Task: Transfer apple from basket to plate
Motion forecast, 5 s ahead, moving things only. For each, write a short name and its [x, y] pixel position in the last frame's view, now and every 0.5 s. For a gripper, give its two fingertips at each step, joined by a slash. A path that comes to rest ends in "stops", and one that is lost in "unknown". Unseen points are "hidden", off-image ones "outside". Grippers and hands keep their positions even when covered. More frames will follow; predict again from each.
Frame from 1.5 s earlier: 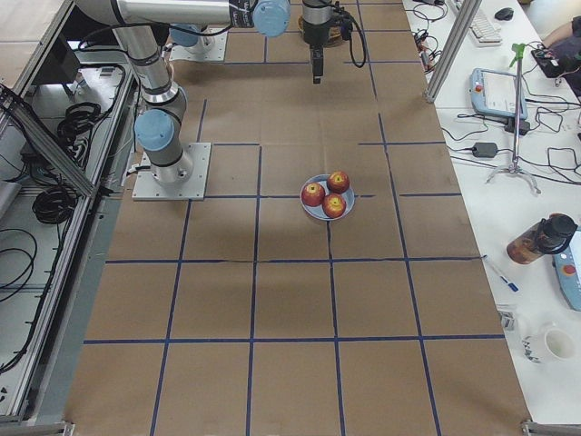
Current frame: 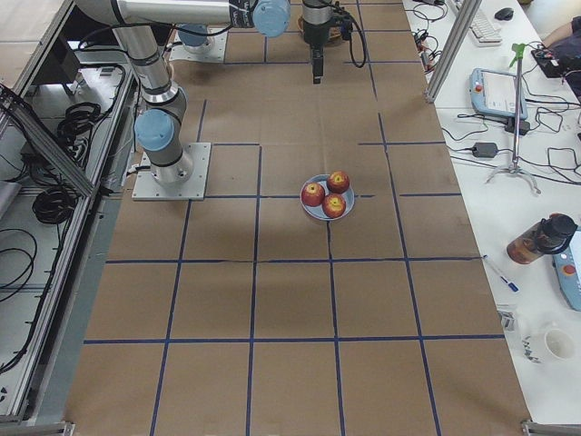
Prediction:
robot's left gripper: outside/[307, 0] [323, 2]/[318, 12] [326, 19]/[320, 28] [326, 23]/[319, 31] [327, 25]/[323, 31] [328, 22]/[326, 28] [328, 40]/[327, 47] [327, 68]/[326, 76] [325, 85]/[324, 92] [325, 91]/[324, 99] [325, 92]/[323, 101]

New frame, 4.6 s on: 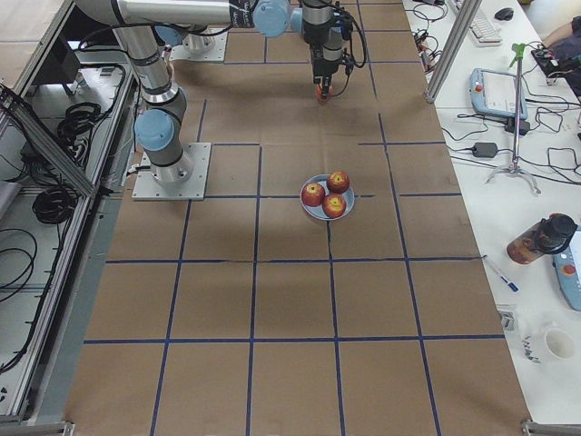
red-yellow apple: [324, 93] [324, 93] [324, 94] [324, 94] [324, 94] [324, 94] [324, 94] [324, 93] [324, 93] [324, 93] [328, 105]
robot's left gripper: [325, 92]/[324, 100] [325, 90]/[324, 100] [329, 69]/[327, 82] [319, 16]/[315, 29] outside stops
robot's right gripper: [315, 65]/[317, 84] [315, 65]/[317, 84] [315, 65]/[317, 84] [315, 65]/[317, 84] [317, 66]/[318, 84] [321, 62]/[321, 78] [326, 71]/[326, 87] [328, 85]/[327, 100] [326, 89]/[325, 104] [326, 94]/[325, 102] [330, 85]/[330, 93]

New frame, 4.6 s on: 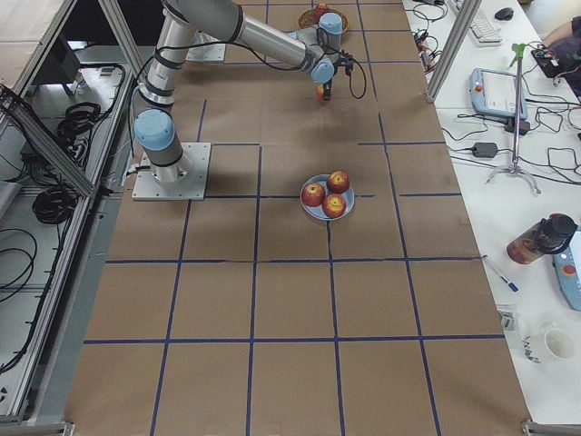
red-yellow apple: [324, 93] [329, 109] [334, 125] [337, 144] [330, 176] [330, 179] [331, 182] stops
robot's right gripper: [326, 93]/[326, 101] [332, 83]/[331, 92] [339, 101]/[339, 111] [339, 146]/[342, 158] [331, 176]/[334, 188] [332, 178]/[335, 190] [333, 181]/[336, 193] [332, 182]/[335, 193] [332, 171]/[338, 192] [336, 136]/[342, 158] [325, 83]/[329, 103]

